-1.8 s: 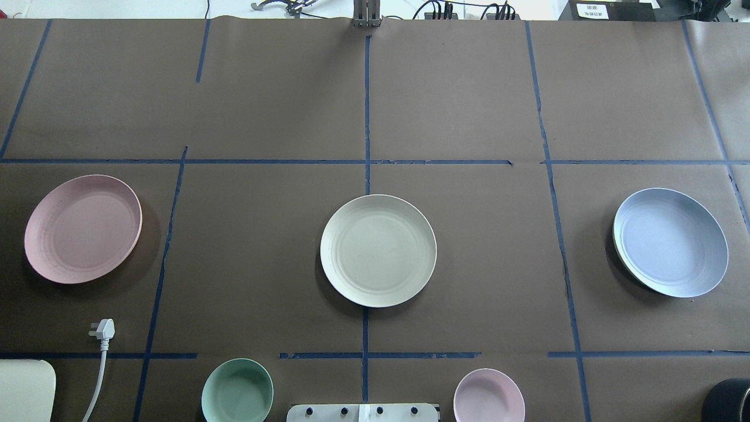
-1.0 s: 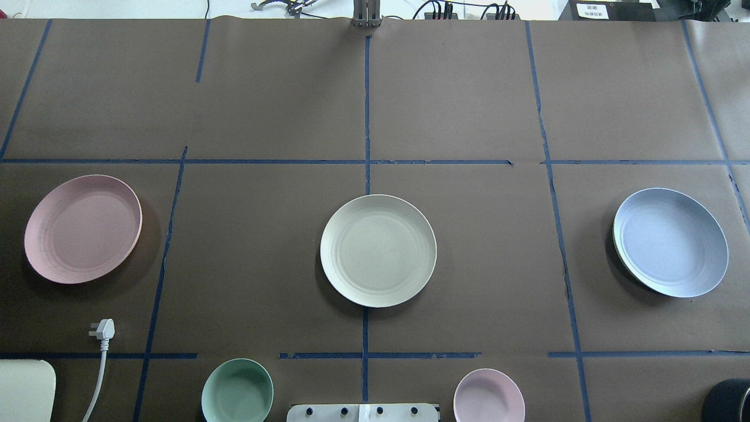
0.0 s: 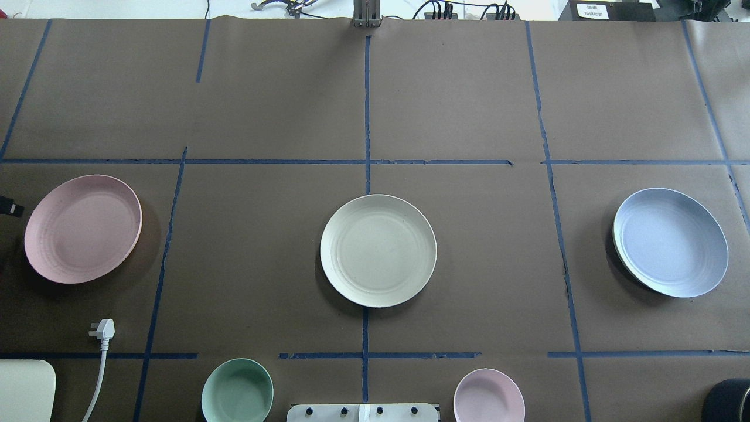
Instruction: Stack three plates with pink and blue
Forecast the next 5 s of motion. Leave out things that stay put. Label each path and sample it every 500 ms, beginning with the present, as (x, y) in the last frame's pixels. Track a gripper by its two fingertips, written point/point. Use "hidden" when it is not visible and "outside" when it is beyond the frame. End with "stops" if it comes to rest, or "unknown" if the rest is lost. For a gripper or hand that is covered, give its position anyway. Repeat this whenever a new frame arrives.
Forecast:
pink plate: (83, 229) (83, 229) (94, 226) (142, 213) (247, 179) (341, 215) (373, 246) (381, 251) stops
robot's left gripper: outside/(25, 222) (20, 235)/(55, 236) (46, 239)/(51, 239) (89, 218)/(91, 217) (199, 186)/(201, 185) (297, 233)/(299, 232) (327, 262)/(330, 261) (297, 244)/(321, 239) (156, 182)/(195, 185) outside outside

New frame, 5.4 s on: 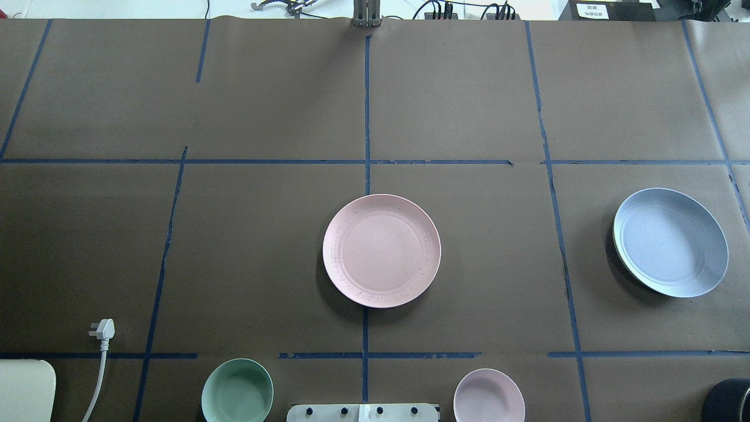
blue plate: (670, 243) (670, 243) (668, 243) (660, 242) (623, 229) (542, 211) (440, 228) (374, 253) (376, 250) (382, 248) (383, 250)
robot's right gripper: (746, 190)/outside (694, 213)/(726, 214) (692, 233)/(715, 233) (700, 234)/(702, 234) (674, 220)/(676, 220) (581, 211)/(582, 211) (480, 232)/(482, 233) (429, 255)/(431, 256) (433, 249)/(435, 249) (438, 247)/(445, 248) (456, 216)/(495, 220)

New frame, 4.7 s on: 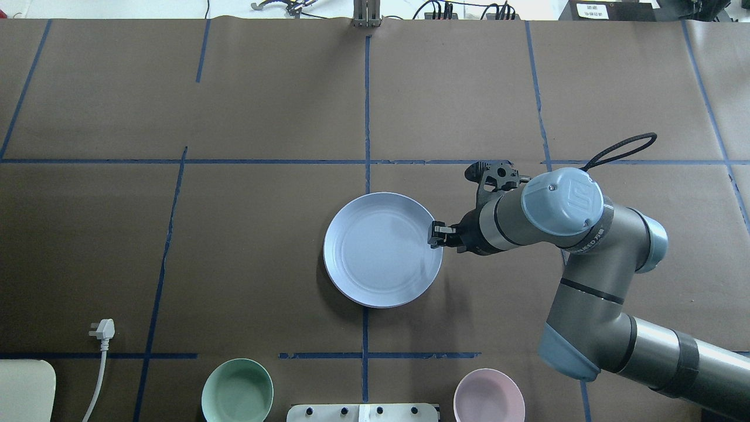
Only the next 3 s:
robot's right gripper: (435, 242)/(456, 246) (489, 192)/(532, 194) (662, 150)/(704, 139) outside outside stops

